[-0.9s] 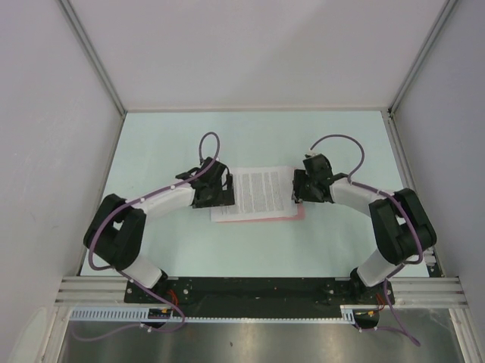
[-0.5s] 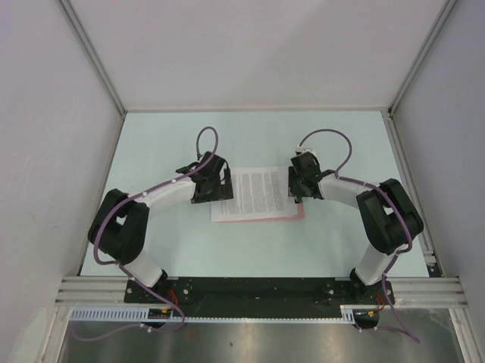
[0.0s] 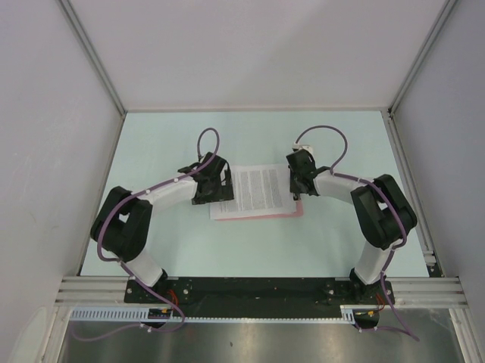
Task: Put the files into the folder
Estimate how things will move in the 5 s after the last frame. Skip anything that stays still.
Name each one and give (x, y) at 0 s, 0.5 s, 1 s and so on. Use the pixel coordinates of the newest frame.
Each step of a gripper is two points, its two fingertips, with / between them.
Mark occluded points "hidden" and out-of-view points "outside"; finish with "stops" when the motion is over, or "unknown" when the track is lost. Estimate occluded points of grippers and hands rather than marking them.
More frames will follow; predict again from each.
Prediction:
printed white paper sheets: (252, 191) (252, 192) (253, 191) (255, 191) (257, 193) (258, 195) (266, 190) (281, 184) (285, 181) stops
pink clipboard folder: (258, 193) (258, 193) (258, 193) (258, 194) (260, 197) (261, 197) (269, 192) (284, 187) (288, 183) stops
robot's left gripper: (204, 201)/(228, 198) (207, 197)/(230, 194) (212, 194)/(230, 192) (214, 194)/(235, 192) (216, 194)/(240, 192) (212, 191)/(237, 189) (199, 189)/(225, 186) (202, 191)/(227, 188) (202, 193)/(228, 191) (214, 193)/(237, 191) (208, 192)/(232, 191)
robot's right gripper: (295, 189)/(298, 189) (294, 188)/(298, 187) (294, 187)/(298, 187) (295, 187)/(298, 187) (296, 192)/(301, 192) (294, 191)/(301, 191) (302, 189)/(308, 190) (318, 174)/(323, 173) (299, 148)/(303, 145) (304, 154)/(319, 157) (309, 198)/(319, 205)

